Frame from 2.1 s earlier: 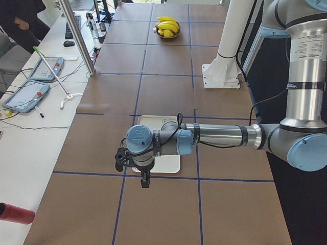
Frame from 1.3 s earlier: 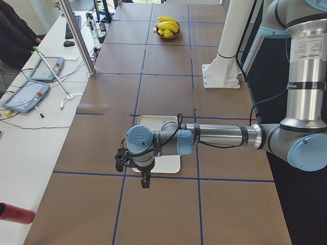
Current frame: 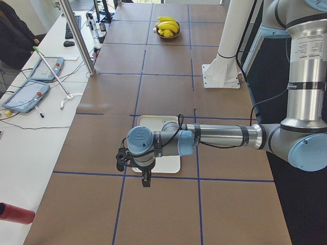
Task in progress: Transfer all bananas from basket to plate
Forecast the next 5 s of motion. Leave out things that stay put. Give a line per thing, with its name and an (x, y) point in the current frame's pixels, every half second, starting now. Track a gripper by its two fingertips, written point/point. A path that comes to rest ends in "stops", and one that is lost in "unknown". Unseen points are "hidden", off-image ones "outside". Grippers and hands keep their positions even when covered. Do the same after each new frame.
yellow banana: (166, 19) (166, 19) (166, 19) (166, 19) (166, 19) (166, 19) (166, 19) (166, 19) (166, 19) (165, 16) (165, 10)
robot's right gripper: outside outside (170, 6)/(169, 2) (174, 14)/(172, 10) (175, 19)/(173, 15) (174, 21)/(172, 17) (173, 21)/(171, 18) (173, 21)/(172, 19) (173, 21)/(172, 19) (172, 17)/(171, 16) (170, 5)/(169, 3)

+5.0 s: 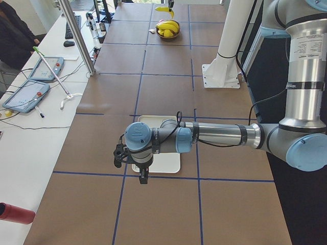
yellow banana: (165, 10) (159, 14) (153, 18) (150, 24) (155, 35) (160, 44) (163, 46) (164, 47) (160, 49) (156, 51) (155, 80)
robot's left gripper: (146, 179)/(147, 159) (140, 167)/(143, 148) (127, 126)/(131, 111) (133, 82)/(135, 68) (142, 56)/(141, 42) (155, 49)/(154, 35) (158, 49)/(158, 36) (160, 49)/(160, 37) (160, 47)/(160, 42) (154, 51)/(154, 46) (141, 79)/(140, 75)
robot's right gripper: (169, 5)/(169, 3) (162, 1)/outside (155, 14)/(155, 13) (155, 28)/(155, 28) (161, 40)/(161, 40) (167, 45)/(167, 45) (170, 46)/(169, 46) (170, 46)/(170, 47) (171, 46)/(170, 46) (172, 40)/(171, 42) (168, 35)/(168, 35)

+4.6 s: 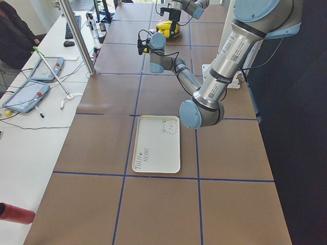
yellow banana: (155, 51) (155, 87) (156, 123) (157, 146) (158, 156) stops
robot's left gripper: (152, 54)/(151, 49) (140, 88)/(139, 83) (147, 131)/(146, 126) (151, 151)/(150, 147) (151, 157)/(149, 149) (150, 145)/(148, 133) (147, 125)/(145, 113) (145, 110)/(142, 98) (146, 108)/(143, 96) stops
robot's right gripper: (172, 39)/(171, 40) (167, 35)/(167, 34) (163, 33)/(165, 32) (162, 32)/(165, 30) (163, 32)/(165, 30) (166, 29)/(167, 25) (170, 22)/(169, 16) (172, 22)/(171, 17) (173, 24)/(172, 20) (173, 24)/(172, 21) (173, 24)/(173, 22)

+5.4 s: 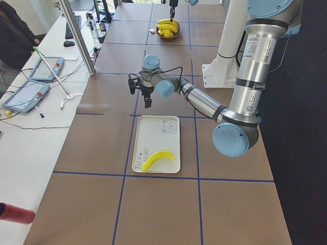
yellow banana: (169, 22) (168, 11) (168, 8) (168, 26) (168, 42) (167, 43) (166, 45) (165, 47) (161, 50) (152, 71) (155, 110)
robot's left gripper: (146, 108)/(144, 96) (146, 106)/(143, 94) (146, 94)/(144, 83) (149, 69)/(147, 55) (156, 55)/(155, 42) (160, 51)/(160, 38) (162, 50)/(162, 38) (162, 46)/(162, 42) (158, 50)/(157, 46) (145, 79)/(144, 75) (148, 121)/(146, 117)
robot's right gripper: (172, 22)/(172, 20) (172, 8)/(171, 7) (167, 3)/(167, 3) (162, 24)/(162, 25) (169, 40)/(169, 41) (172, 45)/(172, 45) (173, 45)/(172, 45) (173, 44)/(172, 45) (173, 39)/(172, 41) (172, 34)/(172, 35) (171, 34)/(171, 35)

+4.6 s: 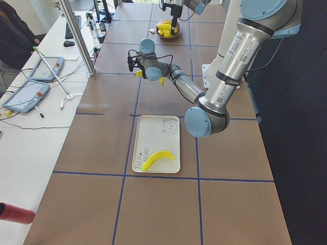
yellow banana: (151, 75) (156, 118) (157, 131) (158, 139) (158, 142) stops
yellow banana: (168, 28) (168, 28) (168, 28) (168, 28) (168, 28) (168, 28) (167, 25) (166, 21) (165, 17) (167, 21) (170, 30)
robot's left gripper: (143, 87)/(143, 83) (149, 127)/(147, 123) (152, 142)/(150, 137) (151, 138)/(147, 126) (149, 122)/(147, 109) (149, 118)/(146, 106) (149, 118)/(147, 106) (149, 118)/(147, 105) (151, 116)/(148, 104) (151, 109)/(149, 96) (151, 79)/(150, 66)
robot's right gripper: (172, 34)/(172, 35) (171, 34)/(171, 35) (170, 35)/(170, 35) (167, 31)/(168, 29) (172, 27)/(171, 23) (173, 27)/(174, 22) (173, 31)/(173, 25) (172, 30)/(172, 26) (169, 21)/(169, 19) (165, 21)/(165, 19) (168, 36)/(168, 36)

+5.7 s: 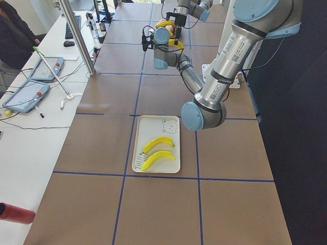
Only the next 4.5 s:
yellow banana: (174, 43) (174, 44) (173, 45) (170, 52) (162, 63) (154, 75) (157, 99) (159, 123) (160, 136) (160, 136)
robot's left gripper: (157, 55)/(156, 42) (166, 51)/(165, 38) (170, 51)/(169, 39) (169, 49)/(169, 43) (163, 52)/(162, 46) (151, 79)/(150, 74) (152, 116)/(151, 112) (155, 134)/(153, 128) (155, 131)/(153, 120) (152, 115)/(149, 103)
robot's right gripper: (176, 45)/(176, 46) (177, 47)/(176, 48) (177, 47)/(176, 48) (178, 47)/(177, 48) (179, 42)/(178, 44) (179, 37)/(178, 37) (171, 32)/(172, 29) (167, 25)/(167, 20) (167, 19)/(166, 13) (170, 16)/(168, 10)

